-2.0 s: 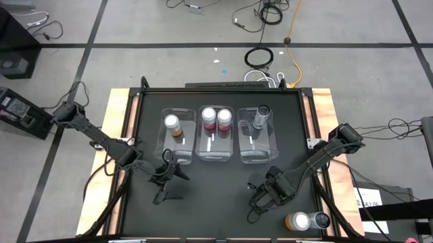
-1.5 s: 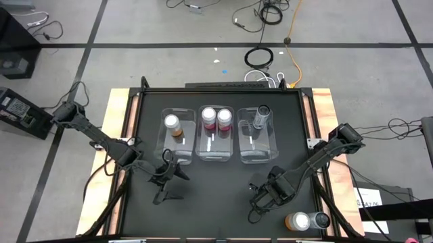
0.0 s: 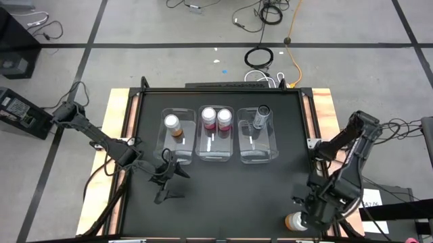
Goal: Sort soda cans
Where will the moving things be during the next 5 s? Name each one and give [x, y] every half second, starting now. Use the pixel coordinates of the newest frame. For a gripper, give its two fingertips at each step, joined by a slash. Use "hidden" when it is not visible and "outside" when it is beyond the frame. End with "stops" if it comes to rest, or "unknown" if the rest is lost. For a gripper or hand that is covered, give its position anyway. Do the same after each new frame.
orange bottle with white cap: [297, 221] [297, 221] [297, 221] [297, 221] [297, 221] [294, 218] [262, 182] [202, 143] [194, 137] [186, 131] [185, 126]
robot's left gripper: [189, 179]/[184, 198] [190, 178]/[184, 197] [190, 178]/[184, 197] [190, 178]/[185, 197] [190, 178]/[185, 197] [189, 179]/[182, 197] [175, 168]/[166, 186] [161, 156]/[151, 175] [156, 154]/[147, 172] stops
robot's right gripper: [302, 215]/[305, 198] [301, 225]/[303, 207] [299, 229]/[300, 211] [298, 230]/[300, 211] [297, 228]/[299, 213] [295, 221]/[298, 206] [267, 189]/[273, 175] [207, 149]/[214, 138] [184, 133]/[190, 122] [187, 132]/[194, 122] [189, 124]/[196, 114]

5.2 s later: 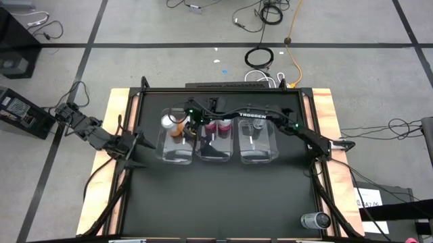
robot's left gripper: [156, 150]/[148, 168] [160, 153]/[153, 170] [162, 155]/[156, 172] stops
robot's right gripper: [187, 125]/[194, 116] [188, 127]/[194, 118] [187, 127]/[194, 116] [187, 127]/[194, 116] [184, 128]/[190, 115] [184, 125]/[190, 113] [196, 126]/[204, 113] [231, 154]/[240, 141] [247, 193]/[258, 182] [283, 201]/[296, 194] [306, 206]/[314, 192]

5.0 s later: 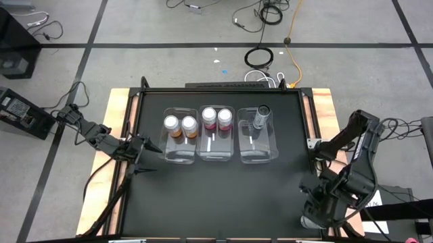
silver soda can: [315, 221] [315, 221] [315, 221] [315, 221] [315, 221] [315, 221] [315, 221] [315, 221] [305, 211] [294, 200] [271, 175]
robot's left gripper: [163, 153]/[157, 171] [163, 154]/[157, 170] [163, 154]/[157, 170] [163, 152]/[158, 168] [163, 148]/[160, 164] [163, 148]/[160, 164] [163, 148]/[160, 164] [163, 148]/[160, 164] [163, 148]/[160, 164] [163, 147]/[160, 164] [162, 142]/[162, 159]
robot's right gripper: [306, 206]/[314, 192] [313, 216]/[316, 200] [325, 222]/[329, 201] [328, 227]/[331, 205] [324, 233]/[326, 210] [322, 234]/[324, 212] [318, 229]/[321, 208] [317, 229]/[321, 210] [315, 227]/[318, 215] [307, 211]/[313, 200] [274, 179]/[281, 170]

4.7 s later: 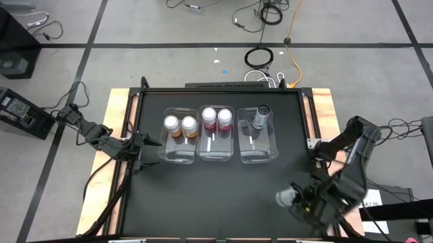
silver soda can: [290, 196] [259, 162] [249, 142] [244, 126] [244, 118] [244, 115] stops
robot's right gripper: [295, 201]/[302, 191] [265, 162]/[273, 154] [251, 135]/[259, 128] [243, 123]/[250, 116] [244, 118]/[252, 112] [241, 114]/[249, 108] [240, 116]/[249, 109] [240, 107]/[250, 99] [239, 111]/[247, 102] [244, 142]/[244, 142] [246, 166]/[246, 166]

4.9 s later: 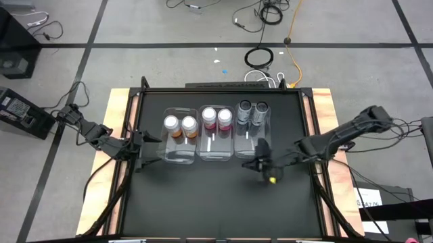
robot's left gripper: [162, 143]/[162, 160] [163, 143]/[162, 160] [163, 143]/[162, 160] [163, 143]/[162, 160] [163, 145]/[161, 162] [163, 145]/[161, 162] [163, 145]/[161, 162] [163, 145]/[161, 162] [163, 143]/[162, 160] [166, 142]/[164, 161] [166, 135]/[164, 153]
robot's right gripper: [241, 165]/[241, 165] [259, 159]/[259, 159] [263, 147]/[263, 147] [268, 144]/[268, 144] [273, 137]/[273, 137] [271, 138]/[271, 138] [272, 132]/[272, 132] stops

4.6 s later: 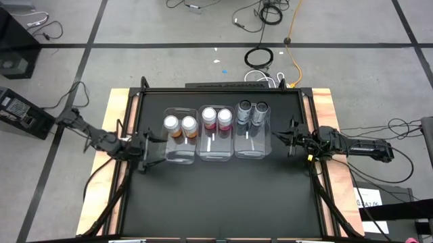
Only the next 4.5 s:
robot's left gripper: [168, 142]/[166, 160] [166, 134]/[163, 152] [167, 132]/[164, 150] [171, 132]/[170, 149] stops

